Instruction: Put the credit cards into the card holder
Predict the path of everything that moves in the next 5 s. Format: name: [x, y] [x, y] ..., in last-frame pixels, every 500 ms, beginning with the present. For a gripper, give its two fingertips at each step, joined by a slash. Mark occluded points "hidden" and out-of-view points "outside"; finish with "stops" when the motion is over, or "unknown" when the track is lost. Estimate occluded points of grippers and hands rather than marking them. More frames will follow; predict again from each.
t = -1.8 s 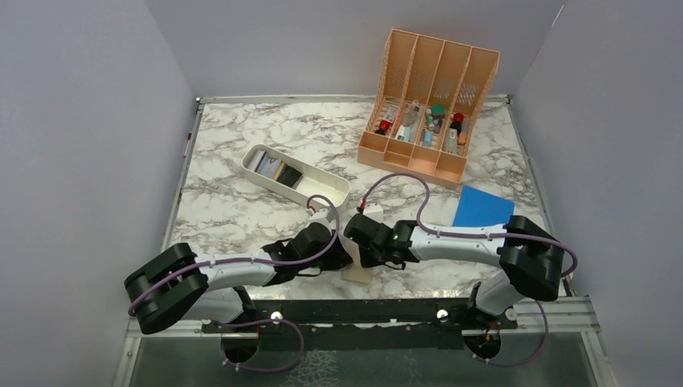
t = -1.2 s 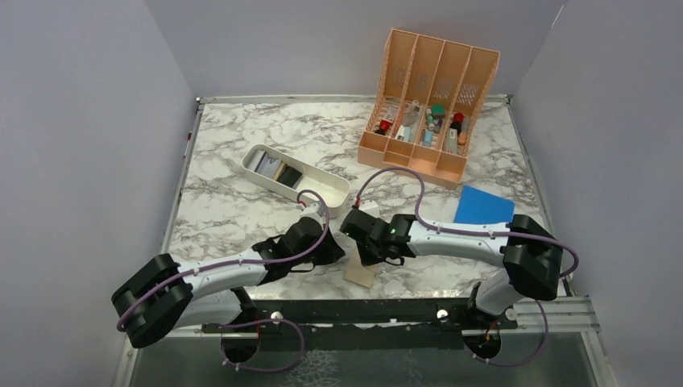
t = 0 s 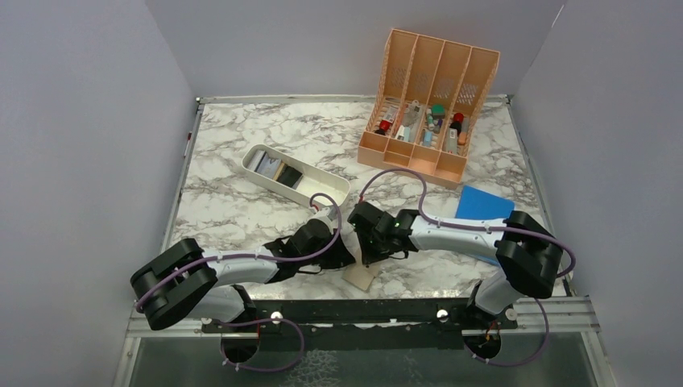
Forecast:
robot's left gripper: [353, 259]/[354, 259] [352, 259]/[354, 259] [355, 233]/[356, 233] [354, 263]/[354, 263] stops
robot's right gripper: [364, 262]/[367, 261] [365, 258]/[370, 257] [368, 247]/[374, 245] [366, 262]/[371, 261] [363, 266]/[367, 265] [364, 264]/[371, 262] [365, 267]/[369, 266] [369, 263]/[373, 262] [370, 268]/[373, 267] stops

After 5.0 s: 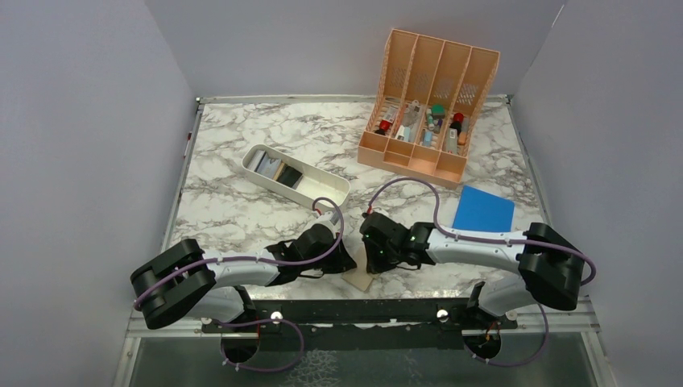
robot's left gripper: [356, 264]/[356, 264] [356, 264]/[356, 264] [356, 264]/[356, 264] [357, 264]/[357, 264] [356, 264]/[356, 264] [354, 265]/[354, 265] [348, 263]/[349, 263] [348, 237]/[354, 238] [340, 249]/[344, 249] [336, 242]/[344, 243] [277, 199]/[301, 206]
robot's right gripper: [368, 269]/[371, 269] [367, 269]/[369, 269] [366, 270]/[368, 269] [367, 271]/[369, 270] [366, 272]/[368, 271] [365, 273]/[367, 272] [363, 259]/[368, 258] [369, 246]/[378, 244] [371, 259]/[376, 257] [374, 252]/[386, 250] [405, 219]/[434, 221]

